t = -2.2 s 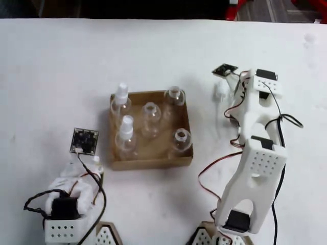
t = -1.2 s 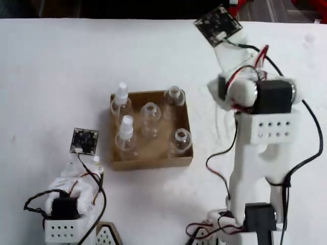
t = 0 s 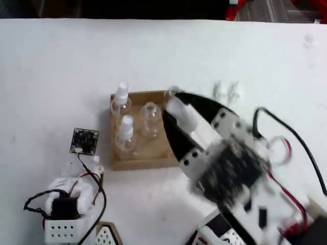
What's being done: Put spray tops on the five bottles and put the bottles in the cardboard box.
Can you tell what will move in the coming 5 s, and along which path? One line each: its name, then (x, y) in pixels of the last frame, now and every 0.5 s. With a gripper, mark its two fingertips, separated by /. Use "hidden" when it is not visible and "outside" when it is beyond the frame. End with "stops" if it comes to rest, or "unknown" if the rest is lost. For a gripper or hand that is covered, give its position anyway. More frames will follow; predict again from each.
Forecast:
white spray top: (183, 117) (169, 96) (148, 73) (161, 72) (159, 74) (157, 75) (155, 87) (153, 103) (147, 109) stops
right gripper: (164, 109)/(175, 94) (151, 88)/(164, 75) (134, 64)/(147, 54) (153, 62)/(165, 56) (150, 63)/(162, 56) (148, 64)/(160, 57) (146, 77)/(157, 70) (144, 94)/(155, 87) (139, 101)/(148, 94) (137, 102)/(151, 94) (140, 96)/(156, 84)

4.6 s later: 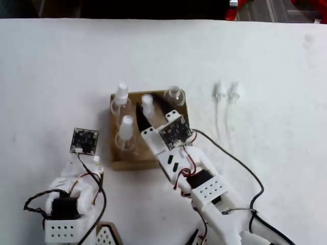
right gripper: (137, 103)/(152, 93) (141, 95)/(157, 82) (233, 65)/(254, 64) (232, 77)/(252, 77) (231, 89)/(249, 91) (230, 99)/(247, 102) (229, 102)/(246, 105) (227, 99)/(244, 101) (224, 94)/(241, 96) (221, 90)/(238, 91) (219, 91)/(234, 91)

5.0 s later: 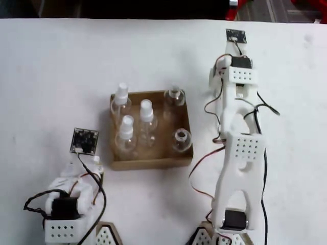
white spray top: (219, 99) hidden hidden hidden (215, 52) (210, 50) (202, 32) (196, 24) (196, 37) (193, 42) (190, 45)
right gripper: (219, 91)/(234, 91) (219, 91)/(228, 91) (222, 73)/(231, 73) (226, 61)/(238, 60) (210, 50)/(224, 47) (200, 42)/(216, 38) (193, 21)/(210, 20) (189, 14)/(206, 14) (190, 27)/(206, 28) (187, 32)/(202, 33) (184, 35)/(198, 36)

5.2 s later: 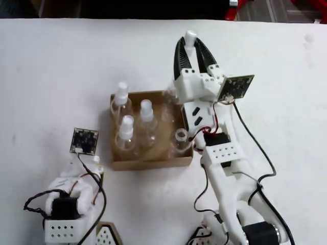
white spray top: (189, 46) (187, 56) (180, 67) (177, 78) (177, 80) (178, 88) (178, 94) (178, 94) (178, 94) (178, 94) (176, 97)
right gripper: (183, 36)/(196, 37) (182, 47)/(195, 48) (173, 59)/(185, 59) (170, 70)/(182, 69) (170, 73)/(182, 72) (171, 76)/(184, 74) (172, 78)/(184, 75) (173, 77)/(181, 75) (173, 77)/(178, 76) (173, 77)/(191, 72) (221, 51)/(229, 50)

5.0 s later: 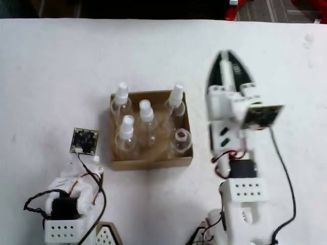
white spray top: hidden (235, 99) hidden hidden hidden hidden (225, 50) (209, 68) (202, 85) (211, 94) (225, 89)
right gripper: (221, 51)/(229, 50) (238, 64)/(247, 64) (240, 77)/(251, 78) (234, 89)/(247, 91) (234, 90)/(244, 91) (248, 73)/(257, 75) (233, 55)/(246, 54) (199, 65)/(214, 61) (191, 76)/(208, 72) (201, 85)/(222, 80) (215, 83)/(244, 78)

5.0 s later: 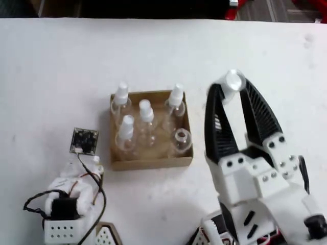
white spray top: (225, 89) (213, 102) (199, 92) (196, 97) (193, 102) (189, 111) (187, 117) (187, 120) (186, 122) (187, 124) (188, 126)
right gripper: (215, 83)/(244, 78) (207, 97)/(234, 93) (193, 86)/(212, 84) (190, 90)/(207, 88) (186, 95)/(202, 94) (183, 102)/(197, 101) (182, 109)/(194, 108) (181, 112)/(194, 112) (181, 114)/(193, 113) (182, 116)/(197, 113) (183, 116)/(203, 111)

